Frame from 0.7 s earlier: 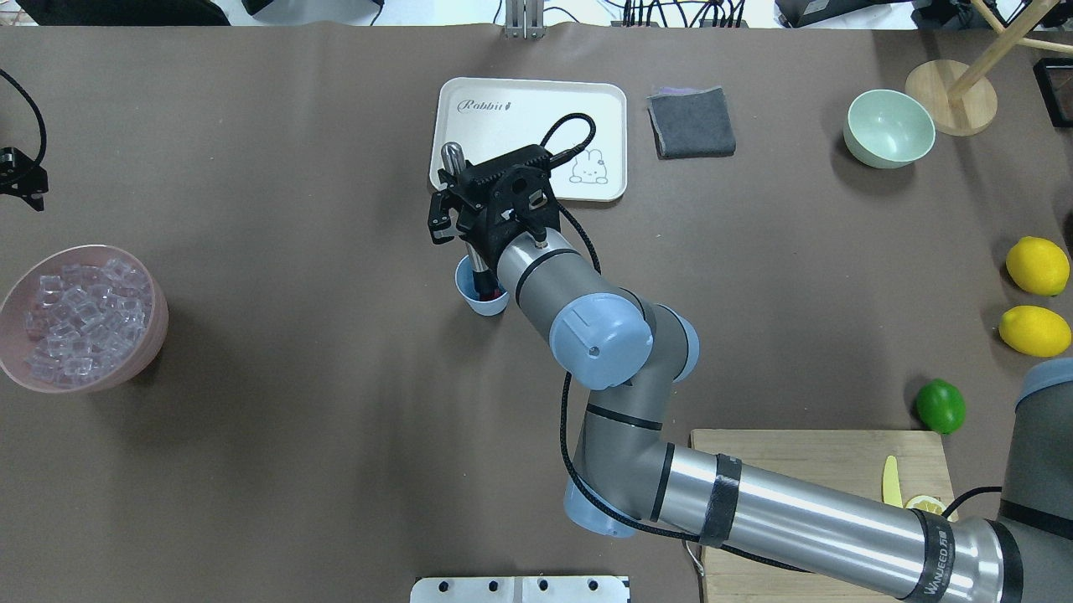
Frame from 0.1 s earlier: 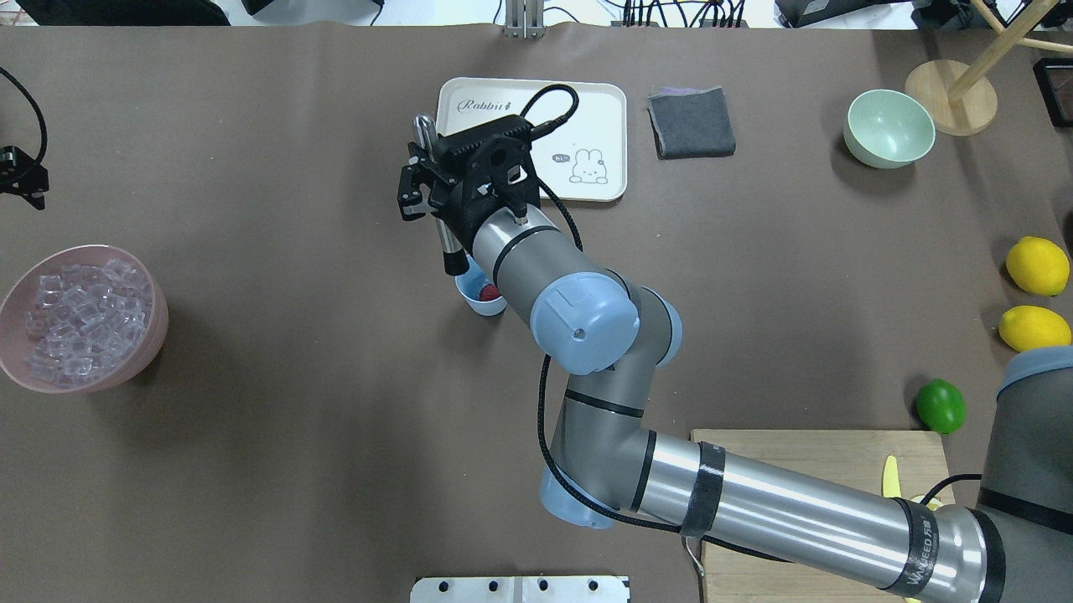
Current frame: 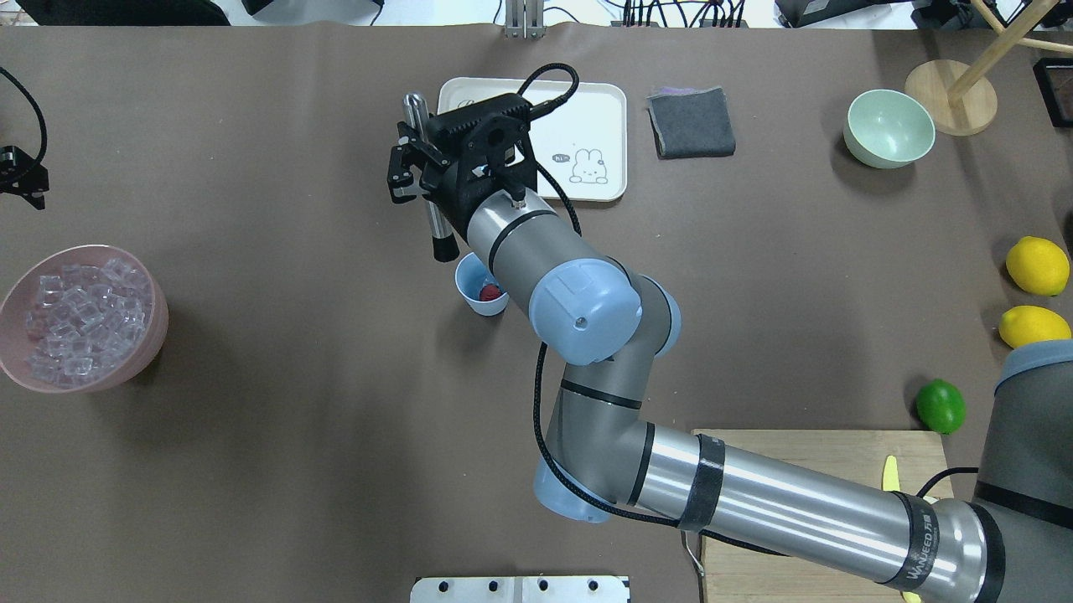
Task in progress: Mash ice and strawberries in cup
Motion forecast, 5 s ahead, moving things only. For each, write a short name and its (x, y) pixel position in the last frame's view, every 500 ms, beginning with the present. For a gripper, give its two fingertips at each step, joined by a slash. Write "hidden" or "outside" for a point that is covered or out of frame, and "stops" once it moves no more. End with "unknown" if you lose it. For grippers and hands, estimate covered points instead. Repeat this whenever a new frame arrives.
steel muddler with black tip: (429, 179) (549, 150) (669, 121) (805, 137) (878, 193) (900, 237) (901, 258) (895, 260) (887, 262) stops
robot's left gripper: outside/(37, 203) outside/(38, 196) outside/(49, 158) (0, 142)/(80, 142) (32, 144)/(110, 151) (62, 147)/(138, 158) (82, 145)/(157, 157) stops
robot's right gripper: (401, 124)/(423, 118) (415, 31)/(439, 25) (602, 17)/(622, 15) (792, 91)/(809, 92) (858, 157)/(876, 157) (875, 212)/(892, 210) (874, 229)/(892, 226) (874, 228)/(892, 226) (868, 212)/(904, 210) (863, 199)/(926, 194) (950, 186)/(1019, 179)

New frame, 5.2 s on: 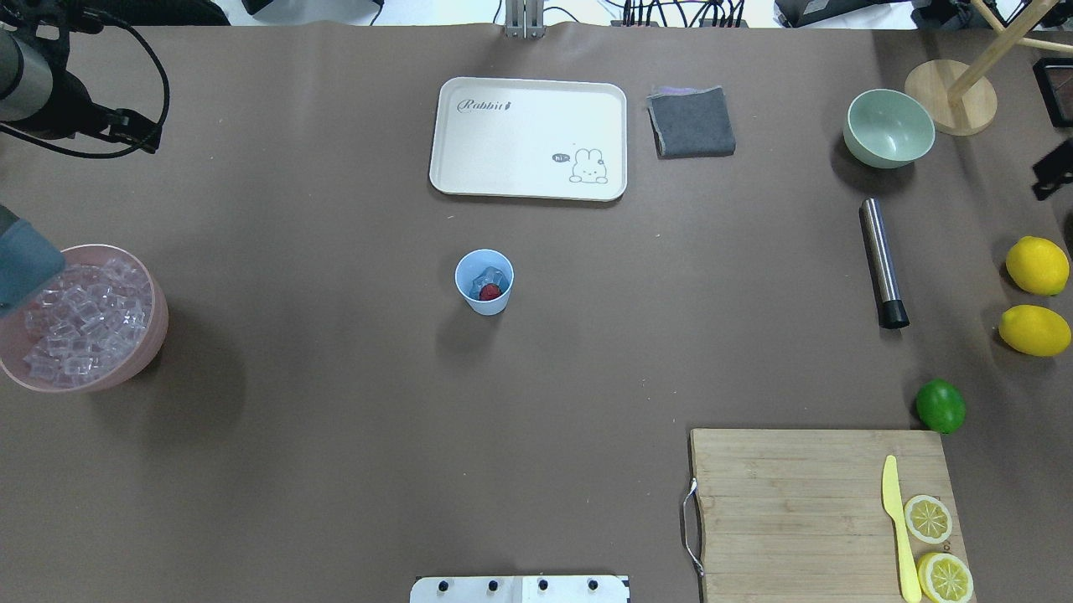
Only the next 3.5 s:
robot's left gripper: (75, 129)/(150, 144) outside/(68, 90) outside outside outside outside stops
robot's right gripper: (1039, 197)/outside outside outside outside outside outside stops

